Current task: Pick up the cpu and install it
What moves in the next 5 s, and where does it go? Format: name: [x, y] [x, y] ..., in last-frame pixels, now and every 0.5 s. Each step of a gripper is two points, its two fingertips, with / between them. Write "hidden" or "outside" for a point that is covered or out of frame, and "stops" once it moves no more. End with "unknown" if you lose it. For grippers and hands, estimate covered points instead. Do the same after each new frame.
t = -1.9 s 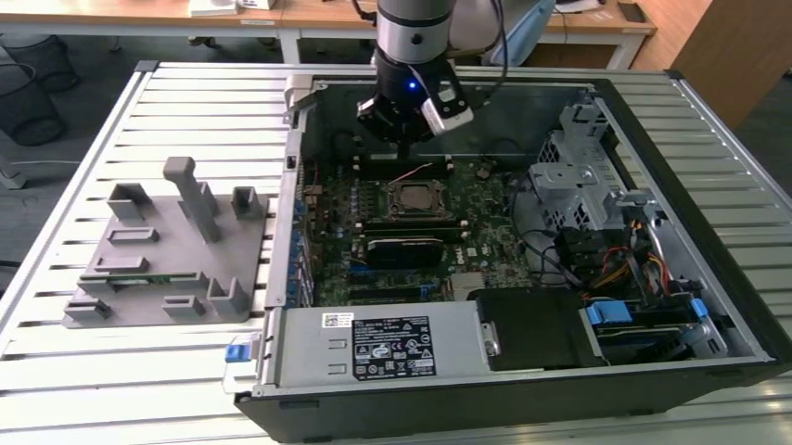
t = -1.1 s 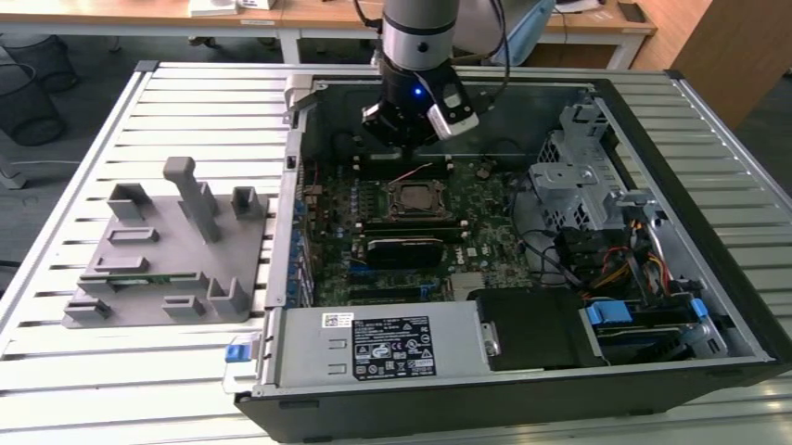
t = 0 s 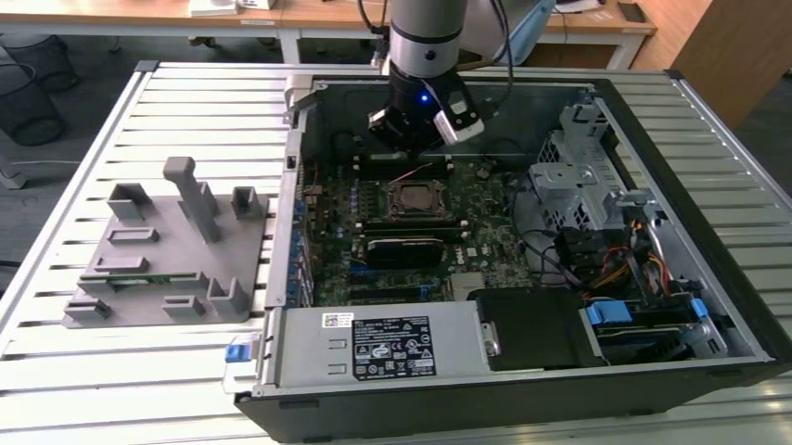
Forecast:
gripper: [410, 170]/[410, 170] [412, 170]/[412, 170] [414, 170]/[414, 170] [415, 169]/[414, 169] [416, 170]/[415, 170] [418, 171]/[418, 171] [421, 172]/[420, 172] [421, 176]/[420, 176] stops

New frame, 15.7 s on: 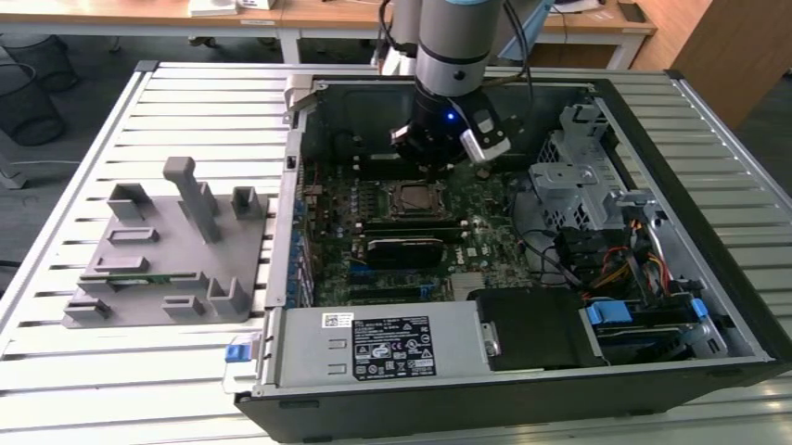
hooked metal CPU socket lever: [436, 201] [436, 201] [436, 201] [436, 201] [436, 201] [436, 201] [436, 201] [431, 203] [426, 204] [423, 206] [420, 208]
gripper: [429, 182]/[429, 182] [430, 180]/[429, 180] [431, 186]/[430, 186] [432, 191]/[431, 191] [433, 185]/[433, 185] [434, 191]/[434, 191] [434, 197]/[433, 197] [428, 204]/[428, 204] [413, 207]/[413, 207] [405, 208]/[404, 208] [405, 212]/[404, 212]

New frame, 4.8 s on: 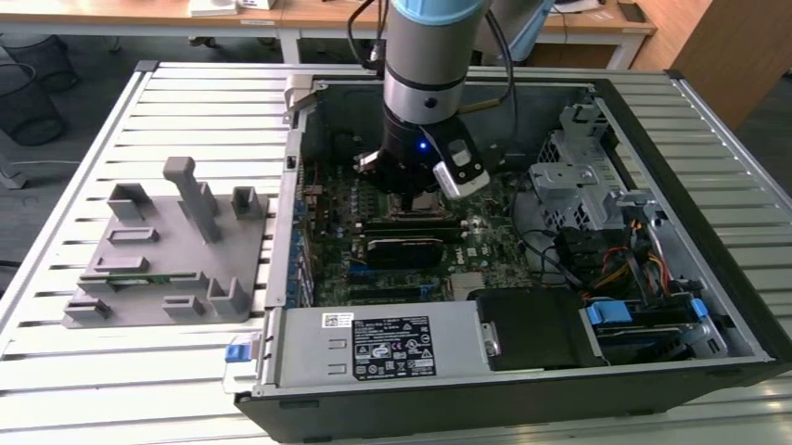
gripper: [405, 210]/[404, 210] [404, 215]/[404, 215] [403, 218]/[402, 218] [402, 219]/[401, 219] [402, 220]/[401, 220] [399, 222]/[399, 222] [396, 223]/[396, 223] [393, 224]/[393, 224] [391, 222]/[391, 222] stops

